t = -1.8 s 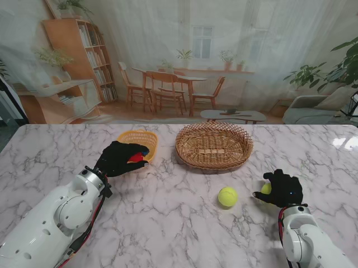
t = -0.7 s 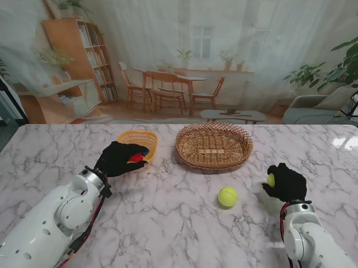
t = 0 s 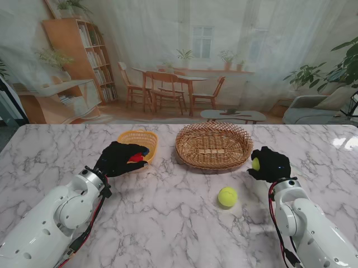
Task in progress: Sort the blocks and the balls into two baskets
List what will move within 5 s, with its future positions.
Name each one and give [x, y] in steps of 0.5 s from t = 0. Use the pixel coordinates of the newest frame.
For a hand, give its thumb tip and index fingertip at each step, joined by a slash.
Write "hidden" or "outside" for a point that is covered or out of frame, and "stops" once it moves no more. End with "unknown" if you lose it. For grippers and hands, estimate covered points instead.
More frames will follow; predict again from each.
yellow tennis ball: [261, 164] [237, 149] [223, 139] [219, 144] [221, 151] stops
right robot hand: [248, 171]/[252, 156] [226, 157]/[228, 143] [213, 148]/[213, 134] [210, 144]/[210, 132] [210, 143]/[211, 133] [208, 146]/[210, 134] [209, 162]/[210, 146] [211, 183]/[211, 165] [212, 197]/[213, 179] [212, 205]/[214, 188] [214, 206]/[215, 190]

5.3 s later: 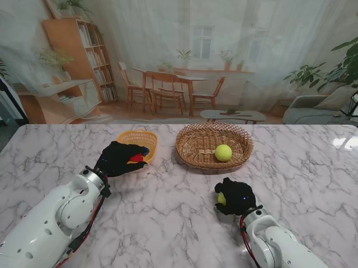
yellow tennis ball: [227, 198] [228, 192] [228, 186] [218, 171] [206, 159] [205, 142] [204, 142] [201, 140] [197, 137] [198, 140] [197, 140]
right robot hand: [215, 206]/[216, 190] [216, 200]/[216, 185] [216, 194]/[216, 179] [208, 181]/[206, 166] [196, 169]/[194, 154] [195, 153]/[195, 139] [194, 147]/[194, 135] [192, 141]/[192, 130] [188, 140]/[190, 126] [184, 143]/[185, 127] [182, 154]/[183, 137]

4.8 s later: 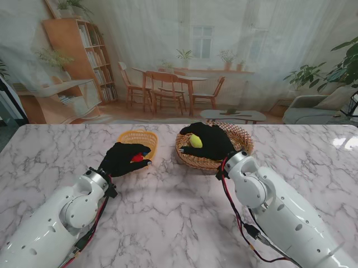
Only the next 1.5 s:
left robot hand: [151, 163]/[150, 151] [158, 165]/[158, 154] [159, 166]/[159, 155] [158, 163]/[158, 151]
right robot hand: [181, 150]/[180, 133] [185, 161]/[187, 145] [189, 165]/[190, 150] [191, 162]/[192, 148]

